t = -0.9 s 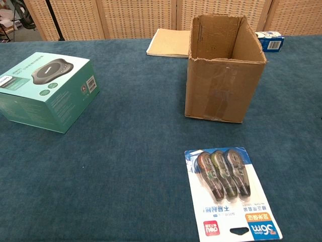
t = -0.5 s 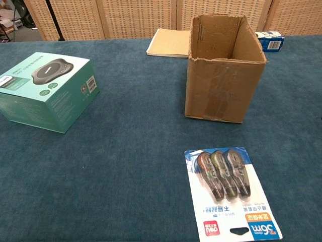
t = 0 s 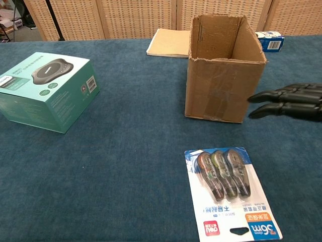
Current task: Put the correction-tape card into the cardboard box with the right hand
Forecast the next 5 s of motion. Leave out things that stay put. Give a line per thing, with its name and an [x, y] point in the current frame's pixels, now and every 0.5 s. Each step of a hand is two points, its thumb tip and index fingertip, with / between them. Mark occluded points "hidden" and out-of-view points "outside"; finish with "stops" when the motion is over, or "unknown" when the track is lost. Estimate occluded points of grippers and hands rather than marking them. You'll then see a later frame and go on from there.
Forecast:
correction-tape blister card: [227, 193] [227, 193] [227, 192] [237, 181] [284, 139] hidden hidden hidden hidden [212, 18] [224, 58]
right five-fingered robot hand: [321, 169]/[249, 116] [281, 189]/[213, 137] [250, 202]/[191, 155] [246, 189]/[203, 155] [299, 147]/[249, 107] outside outside outside outside [216, 14]/[204, 0] outside

